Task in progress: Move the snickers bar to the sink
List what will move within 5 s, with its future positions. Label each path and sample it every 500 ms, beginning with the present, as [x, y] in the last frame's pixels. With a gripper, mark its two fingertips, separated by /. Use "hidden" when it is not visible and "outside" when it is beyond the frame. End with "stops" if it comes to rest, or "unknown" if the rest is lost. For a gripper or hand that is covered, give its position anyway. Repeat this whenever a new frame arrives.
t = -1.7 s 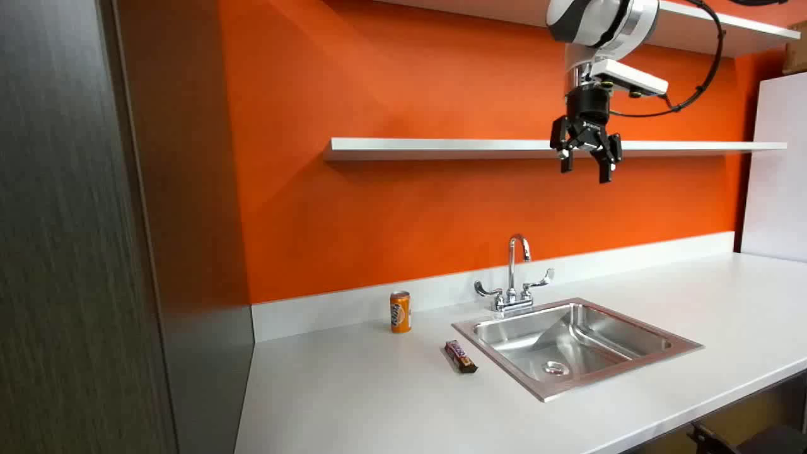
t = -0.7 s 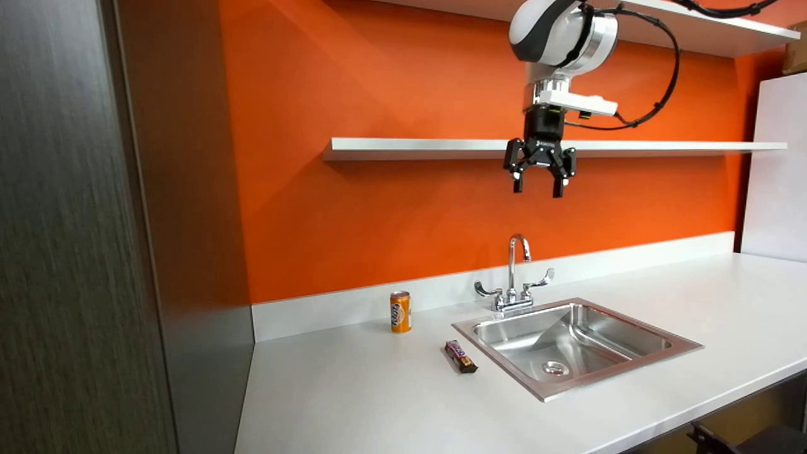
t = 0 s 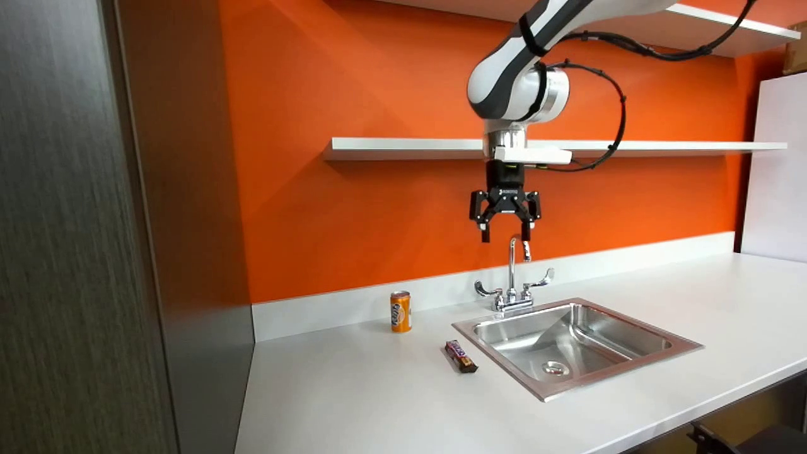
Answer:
gripper: [525, 241]/[489, 242] [508, 274]/[474, 278] [499, 297]/[465, 302] [489, 313]/[455, 319] [484, 332]/[451, 338] [479, 344]/[446, 351] stops

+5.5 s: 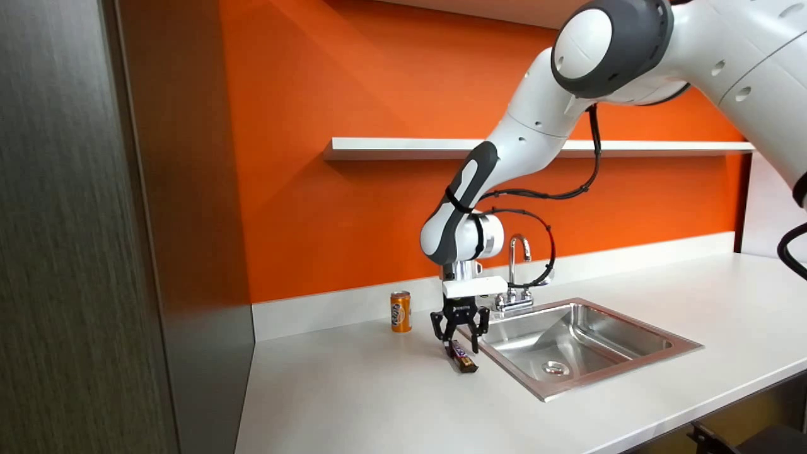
snickers bar: [460, 357] [462, 353] [464, 345] [476, 329] [500, 325] [520, 337] [538, 350] [539, 368] [538, 375] stops
gripper: [475, 352]/[451, 356] [468, 354]/[458, 356] [468, 345]/[458, 347] [477, 328]/[468, 329] [509, 320]/[499, 321] [537, 326]/[527, 327] [544, 352]/[534, 353] [545, 373]/[535, 373] [544, 379]/[534, 380] [548, 374]/[526, 374] [547, 342]/[514, 343]

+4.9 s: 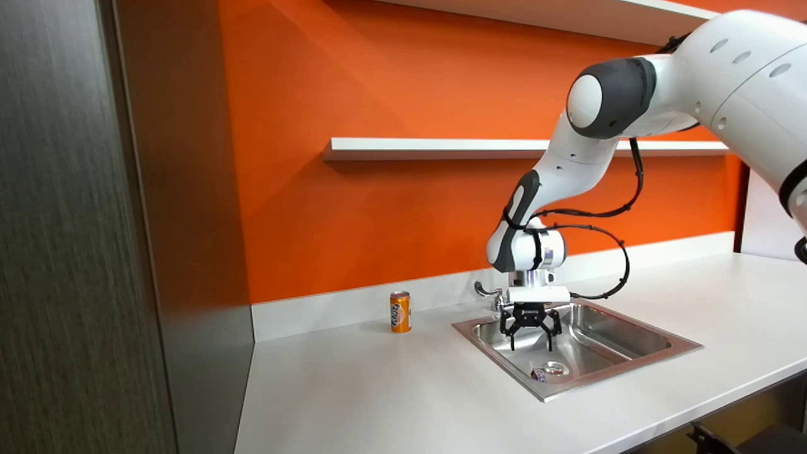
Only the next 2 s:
gripper: [549, 350]/[515, 351] [551, 331]/[517, 331] [565, 324]/[528, 325] [578, 314]/[540, 315] [598, 304]/[559, 306]

